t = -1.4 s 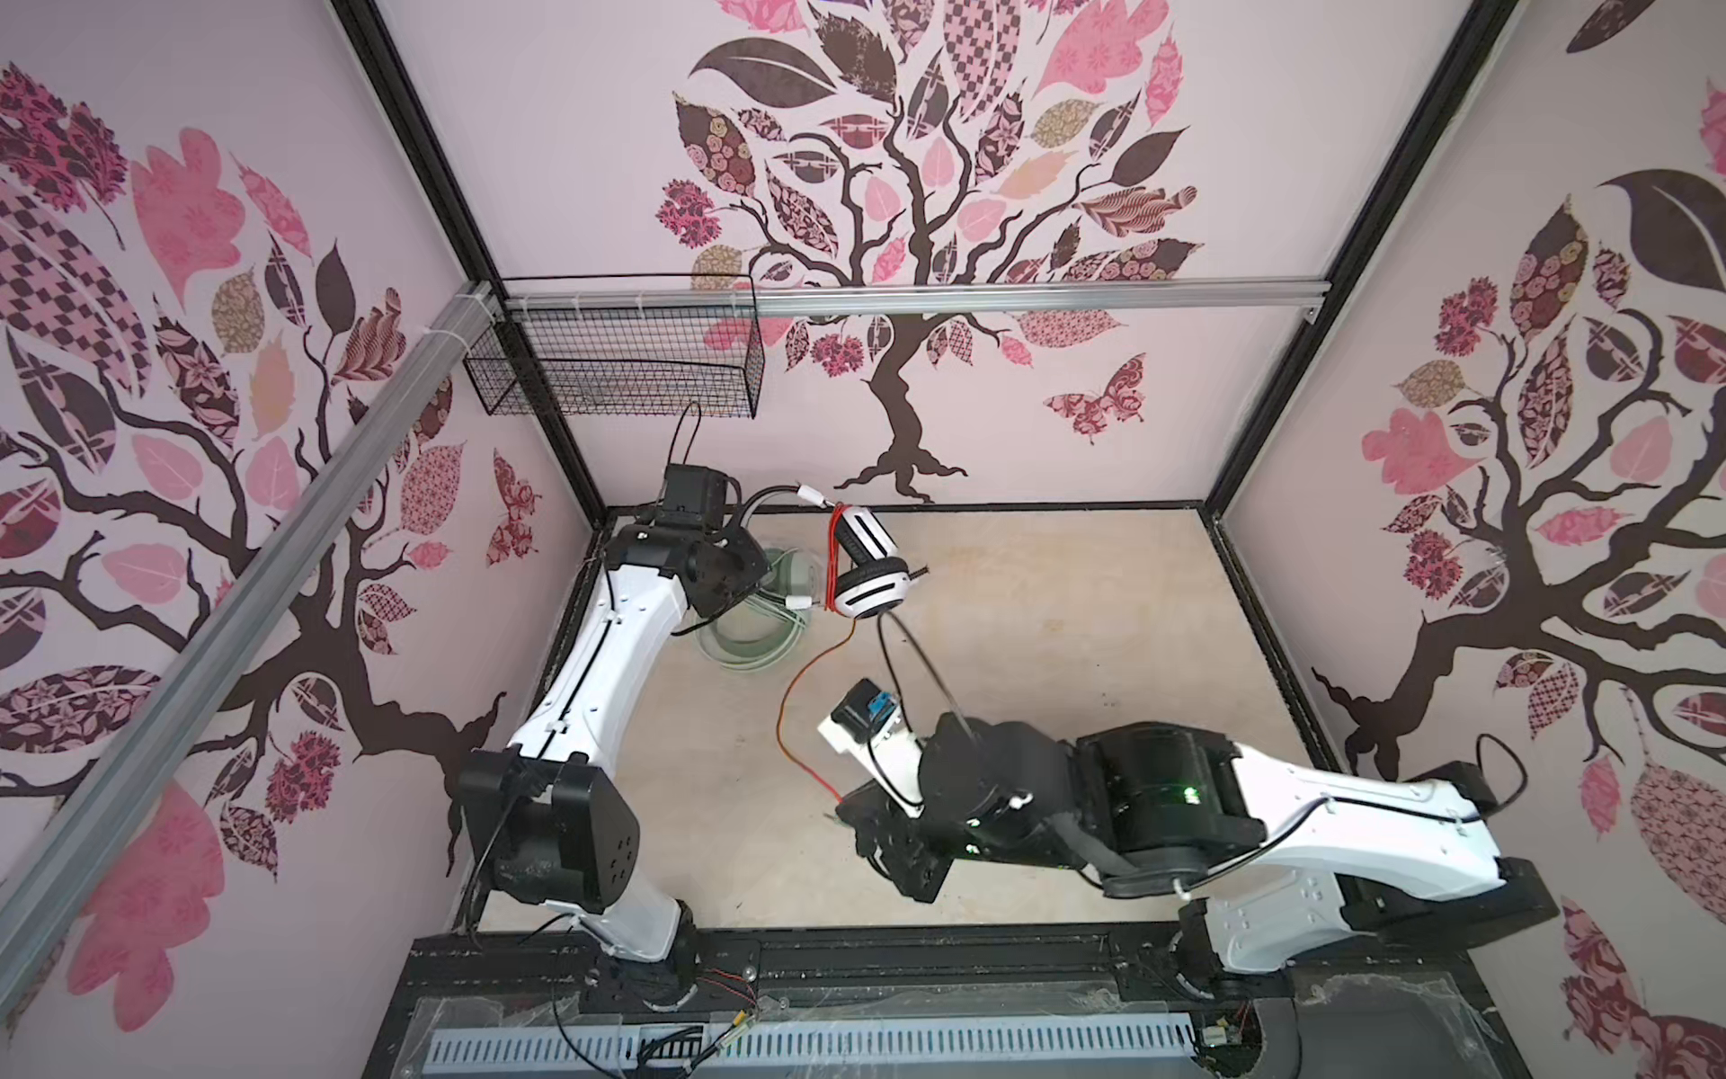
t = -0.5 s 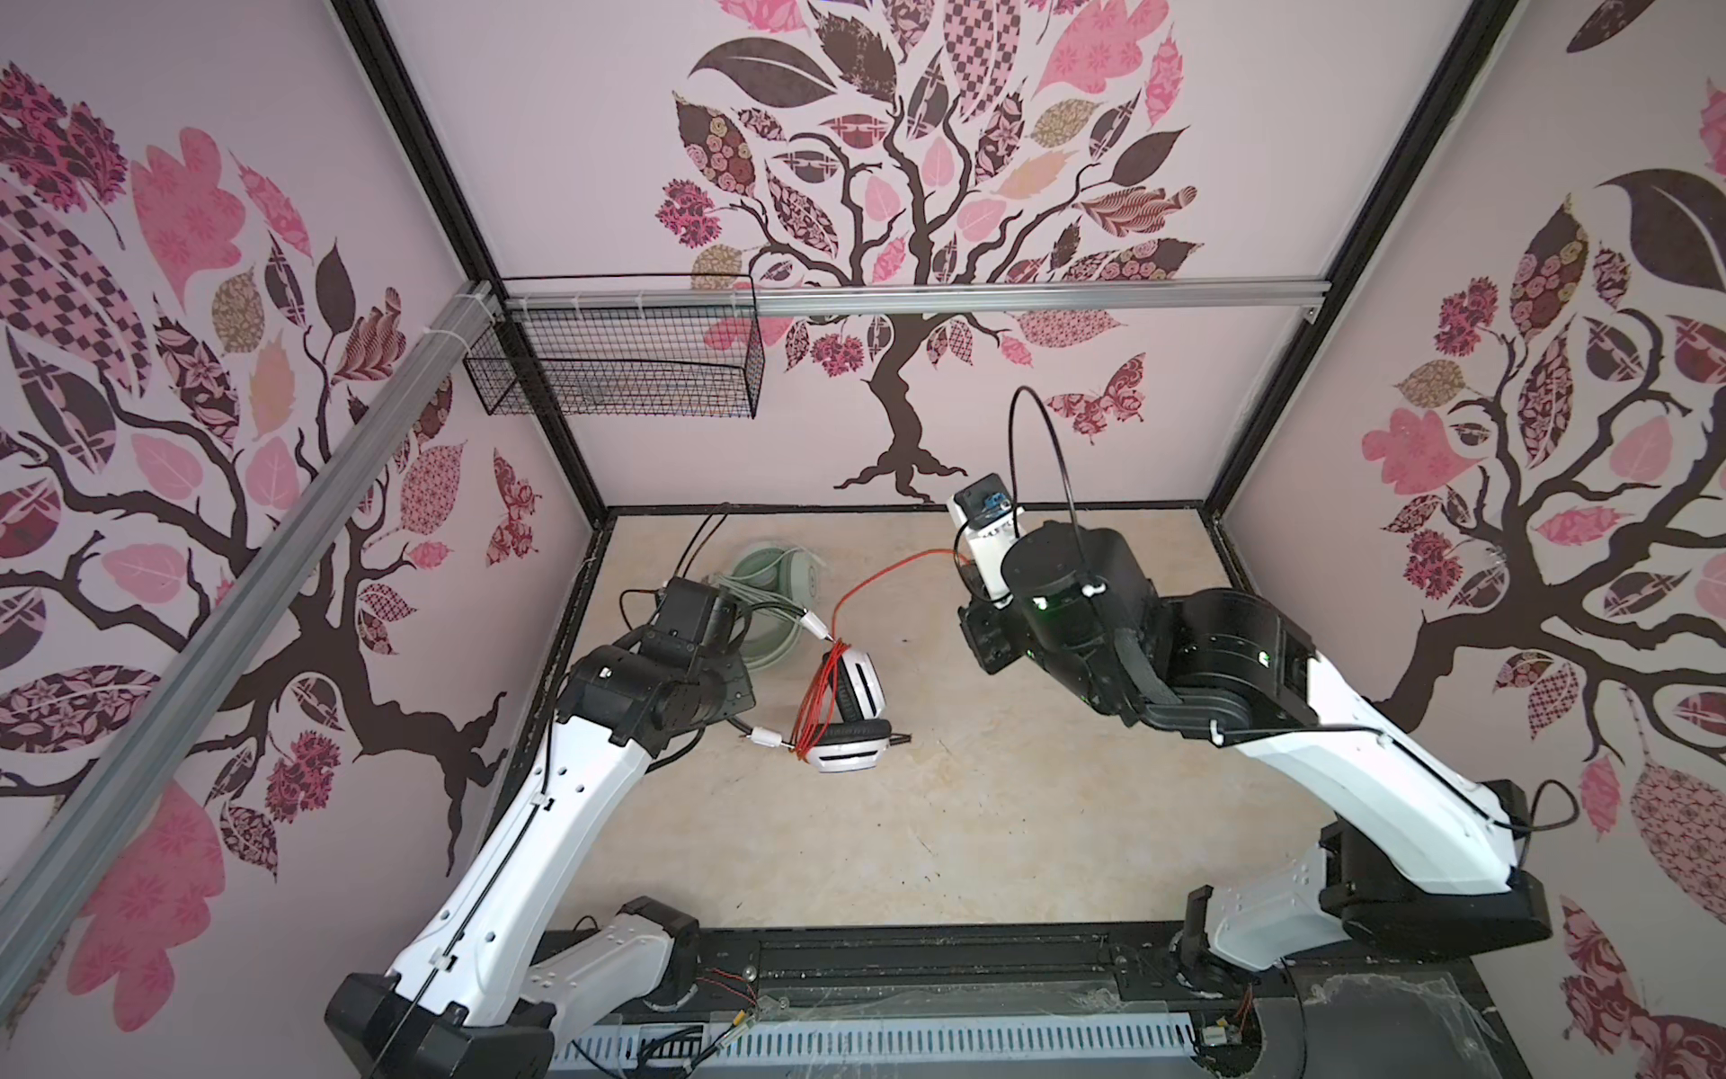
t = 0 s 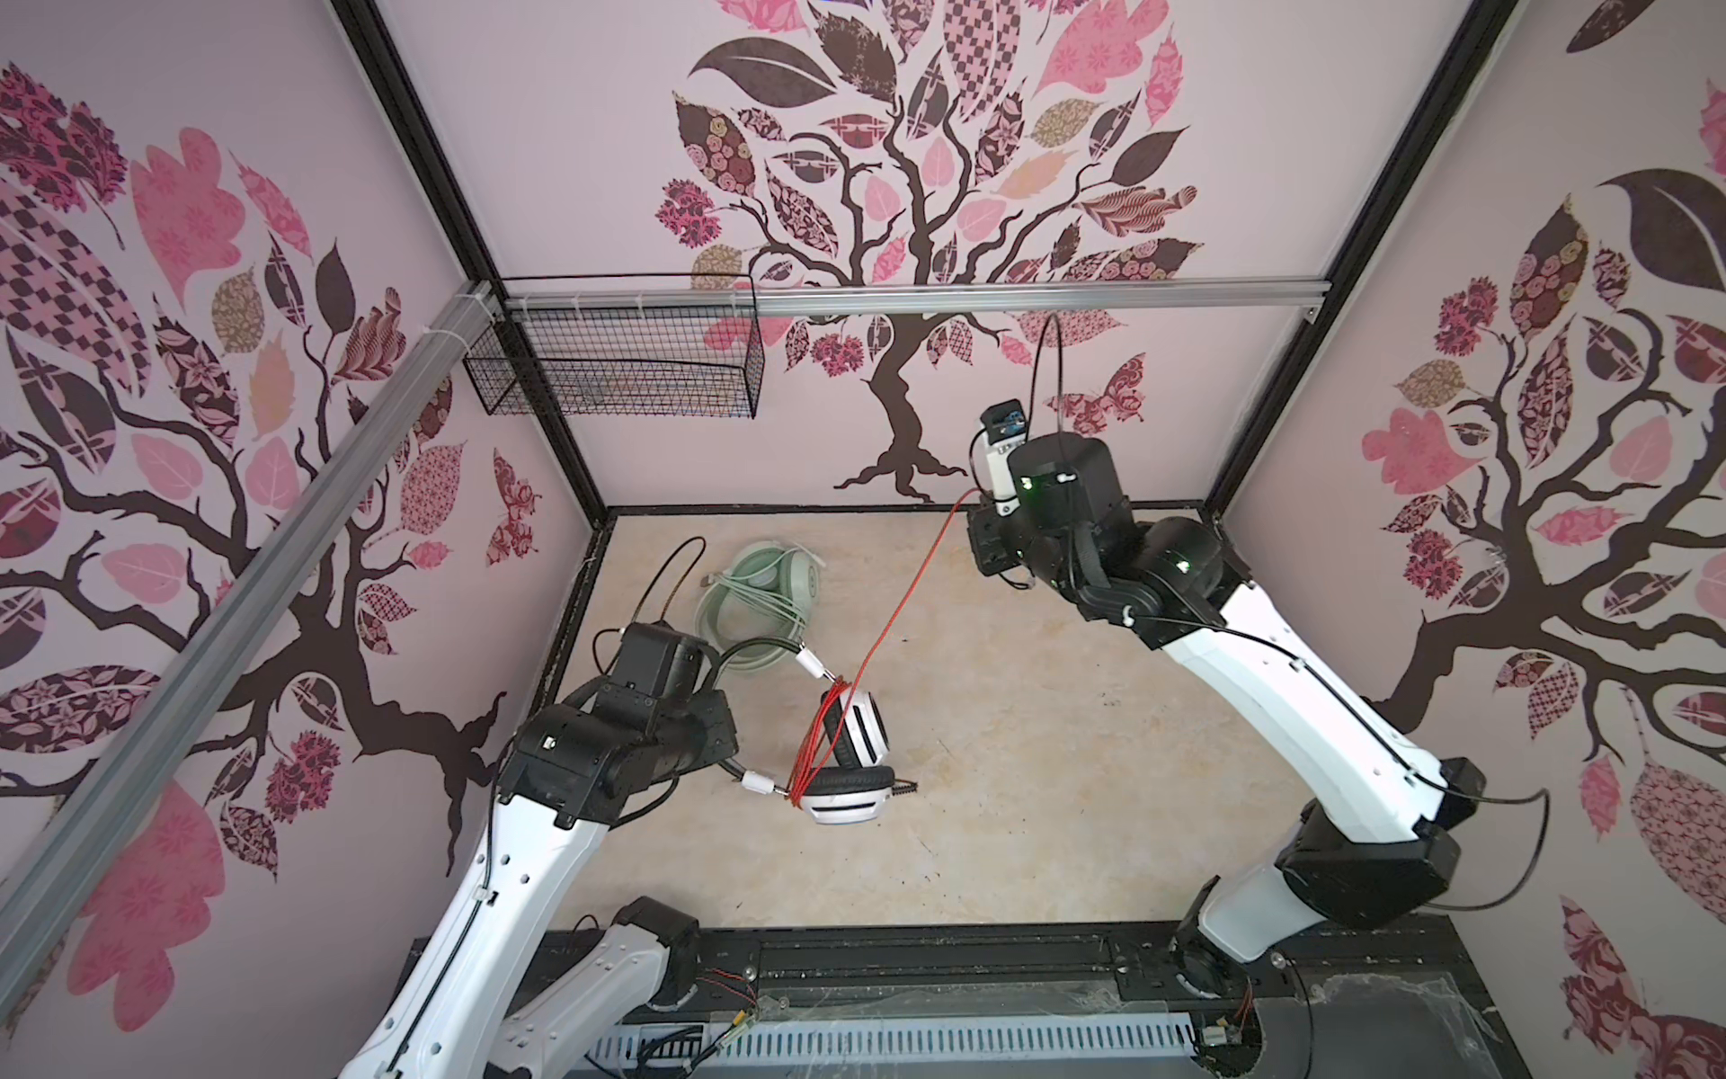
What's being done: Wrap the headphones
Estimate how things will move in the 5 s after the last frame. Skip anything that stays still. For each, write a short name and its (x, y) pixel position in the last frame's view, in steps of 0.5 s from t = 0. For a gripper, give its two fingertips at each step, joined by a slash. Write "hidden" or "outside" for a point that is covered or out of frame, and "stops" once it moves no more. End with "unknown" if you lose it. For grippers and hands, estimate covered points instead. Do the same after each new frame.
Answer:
black and white headphones with red cable: (814, 742) (831, 700) (848, 659) (860, 632) (860, 623) (860, 623) (860, 623) (858, 620) stops
robot's left gripper: (715, 730)/(717, 730) (730, 752)/(732, 752) (738, 681)/(739, 680) (764, 640)/(765, 639) (762, 626)/(764, 625) (762, 627)/(764, 626) (764, 627)/(765, 627) (760, 624)/(762, 623) stops
robot's right gripper: (983, 499)/(987, 497) (941, 527)/(945, 526) (932, 651)/(934, 650) (884, 702)/(889, 698) (873, 718)/(882, 705) (897, 704)/(925, 687) (897, 673)/(931, 669) (900, 712)/(929, 703) (908, 743)/(930, 725) (880, 755)/(884, 752) (885, 812)/(887, 810)

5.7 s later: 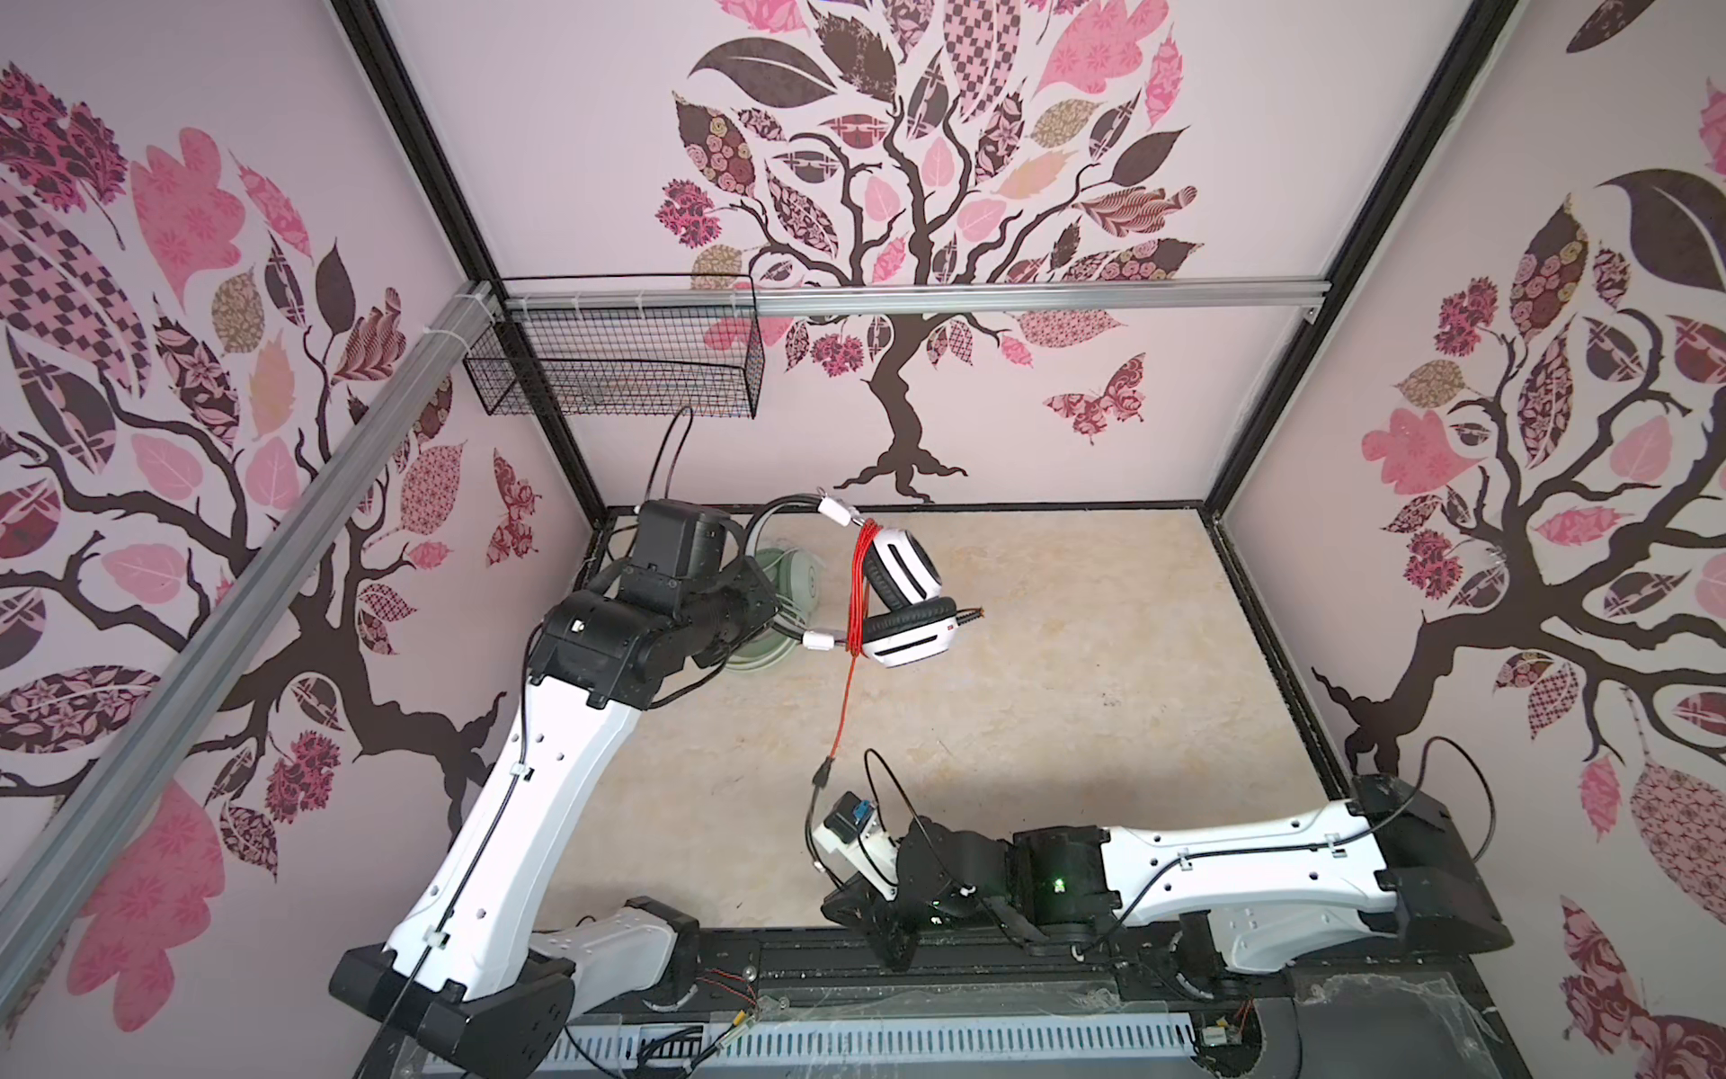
black and white headphones with red cable: (858, 583) (829, 667) (853, 745) (860, 781) (883, 778) (897, 748) (902, 733) stops
robot's left gripper: (768, 601)/(770, 600) (728, 682)/(729, 681) (765, 730)/(767, 729) (760, 760)/(762, 759) (790, 750)/(791, 749) (817, 724)/(818, 723) (822, 739)/(823, 739) (841, 738)/(843, 737) (820, 749)/(857, 733) (762, 714)/(825, 684) (645, 690)/(714, 661)
robot's right gripper: (824, 916)/(827, 910) (883, 870)/(886, 863) (908, 753)/(911, 747) (933, 710)/(937, 707) (919, 746)/(946, 721) (987, 808)/(1029, 785) (1048, 746)/(1111, 750) (1047, 731)/(1113, 736) (1047, 730)/(1113, 735) (1076, 680)/(1146, 695) (1121, 692)/(1196, 705)

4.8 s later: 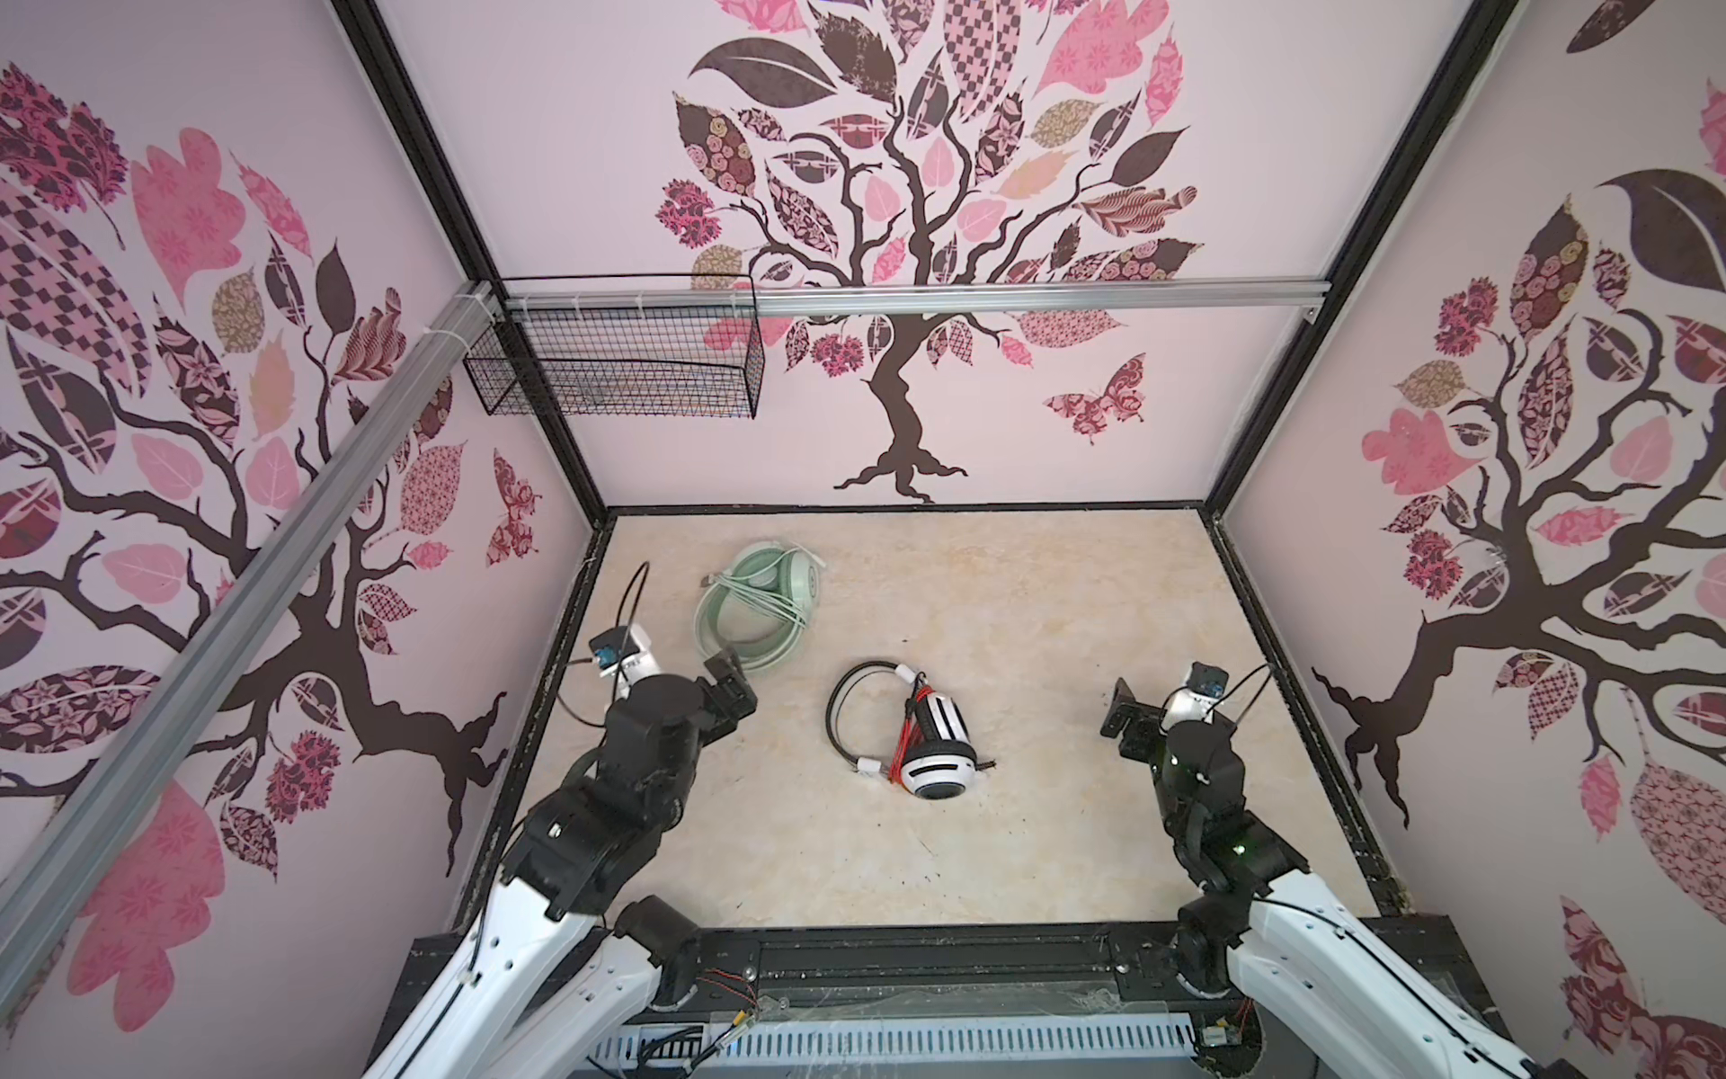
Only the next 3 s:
robot's left gripper: (670, 688)/(737, 654) (628, 672)/(698, 639) (578, 692)/(637, 649) (657, 667)/(719, 652) (647, 649)/(709, 635) stops
robot's right gripper: (1119, 682)/(1192, 699) (1111, 679)/(1184, 688) (1112, 637)/(1181, 648) (1111, 644)/(1180, 656) (1115, 639)/(1182, 652) (1101, 635)/(1165, 638) (1096, 642)/(1159, 644)

